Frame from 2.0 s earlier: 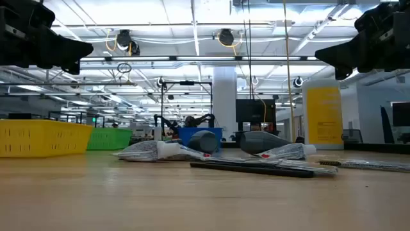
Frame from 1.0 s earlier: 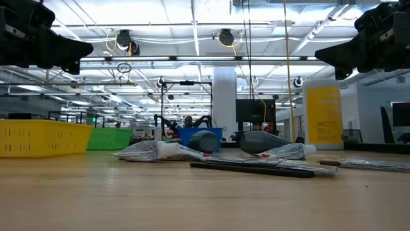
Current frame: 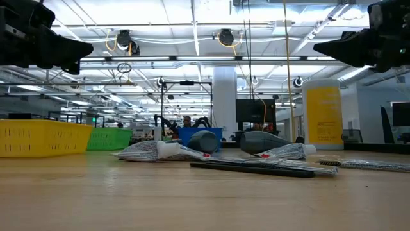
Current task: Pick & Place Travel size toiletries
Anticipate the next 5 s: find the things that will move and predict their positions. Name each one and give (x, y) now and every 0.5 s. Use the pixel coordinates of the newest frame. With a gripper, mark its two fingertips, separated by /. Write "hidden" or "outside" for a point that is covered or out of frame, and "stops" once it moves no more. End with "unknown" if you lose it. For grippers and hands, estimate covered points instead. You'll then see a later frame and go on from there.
small grey bottle: (143, 145) (143, 145) (143, 145) (143, 145) (143, 145) (143, 145) (143, 145) (143, 145) (133, 105) (73, 110) (32, 122)
robot's left gripper: (93, 47)/(92, 46) (93, 47)/(92, 46) (93, 19)/(92, 18) (113, 31)/(112, 30) (161, 89)/(161, 88) (164, 130)/(166, 129) (160, 154)/(163, 156) (162, 152)/(164, 153) (138, 109)/(139, 107) (33, 106)/(37, 104) (38, 128)/(43, 128)
robot's right gripper: (318, 63)/(318, 63) (322, 50)/(322, 50) (312, 85)/(312, 86) (284, 93)/(284, 94) (258, 114)/(258, 114) (258, 123)/(258, 123) (261, 131)/(261, 131) stops

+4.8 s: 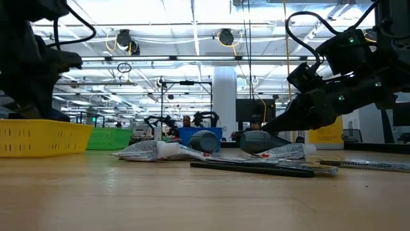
small grey bottle: (37, 113) (20, 145) stops
white-capped toothpaste tube: (148, 151) (148, 151) (148, 151) (148, 151) (146, 151) (142, 150) (179, 110) (200, 115) hidden hidden hidden
robot's left gripper: (41, 121)/(46, 120) (30, 134)/(41, 133) (74, 88)/(87, 80) (158, 76)/(159, 69) (160, 137)/(155, 134) (147, 160)/(143, 162) (190, 105)/(191, 104) (210, 113)/(211, 113) (203, 137)/(206, 137) (207, 136)/(210, 137) (208, 131)/(215, 132)
robot's right gripper: (262, 133)/(262, 133) (262, 133)/(262, 133) (262, 133)/(262, 133) (262, 133)/(262, 133) (262, 133)/(262, 133) (262, 133)/(262, 133) (262, 133)/(262, 133) (262, 133)/(262, 133) (264, 138)/(264, 138) (264, 136)/(264, 136) (300, 122)/(298, 123)

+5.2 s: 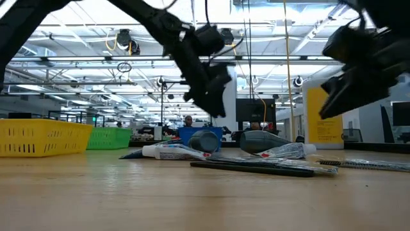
robot's left gripper: (220, 118)/(227, 117) (312, 88)/(316, 86) (356, 131)/(357, 131) (366, 141)/(366, 141) (403, 178)/(403, 178) (385, 193)/(386, 193) (386, 193)/(388, 193) (390, 191)/(391, 191) (392, 191)/(394, 192) (389, 188)/(389, 188) (390, 188)/(391, 188)
robot's right gripper: (327, 118)/(323, 119) (399, 140)/(392, 144) outside/(402, 168) outside/(400, 185) outside/(400, 183) outside/(395, 176) outside/(402, 172) outside/(408, 175) outside outside/(395, 151) outside

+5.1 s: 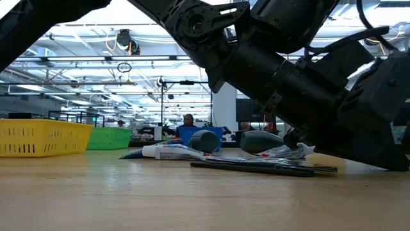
black comb in clear wrapper: hidden hidden hidden (368, 158) (353, 134) (343, 119) (340, 116) (250, 61) hidden hidden hidden
robot's left gripper: (391, 188)/(393, 189) (391, 189)/(393, 189) (390, 189)/(390, 189) (386, 178)/(389, 178) (323, 75)/(325, 74) (314, 94)/(327, 93) (320, 114)/(323, 113) (241, 70)/(242, 69) outside outside outside
robot's right gripper: outside (409, 156)/(399, 178) outside/(395, 171) (400, 167)/(398, 169) (360, 140)/(359, 141) (334, 117)/(333, 118) (333, 112)/(331, 114) (354, 63)/(328, 78) (356, 60)/(328, 76) stops

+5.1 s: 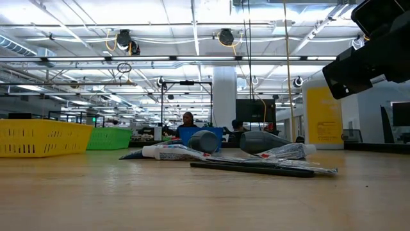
small grey bottle: (203, 142) (203, 142) (203, 142) (203, 142) (203, 142) (214, 143) (222, 144) (223, 143) (202, 134) (150, 110) (104, 98)
robot's left gripper: outside outside (119, 44)/(124, 35) (235, 105)/(242, 103) (213, 117)/(230, 114) (197, 145)/(216, 141) (208, 152)/(230, 149) (221, 145)/(241, 144) (218, 140)/(231, 140) (157, 94)/(168, 94) (97, 94)/(107, 101)
robot's right gripper: (355, 58)/(328, 74) (354, 59)/(328, 75) (355, 59)/(328, 74) (355, 62)/(328, 76) (355, 63)/(328, 77) (355, 63)/(329, 78) (356, 66)/(329, 80) stops

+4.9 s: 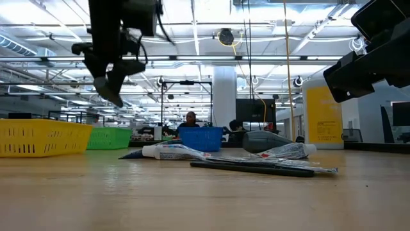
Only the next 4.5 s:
small grey bottle: (108, 92) (95, 118) (97, 126) (98, 133) (100, 140) stops
robot's left gripper: (103, 90)/(114, 96) (94, 121)/(105, 126) (96, 129)/(107, 134) (95, 129)/(108, 136) (100, 110)/(114, 114) (150, 71)/(161, 62) (170, 97)/(184, 94) (173, 103)/(188, 101) (184, 94)/(198, 94) (179, 99)/(192, 101)
robot's right gripper: (356, 68)/(330, 83) (356, 69)/(330, 83) (356, 69)/(330, 83) (356, 69)/(330, 83) (356, 69)/(329, 82) (356, 69)/(329, 82) (354, 65)/(328, 78) (337, 68)/(316, 79) (280, 78)/(276, 83) (256, 70)/(259, 73)

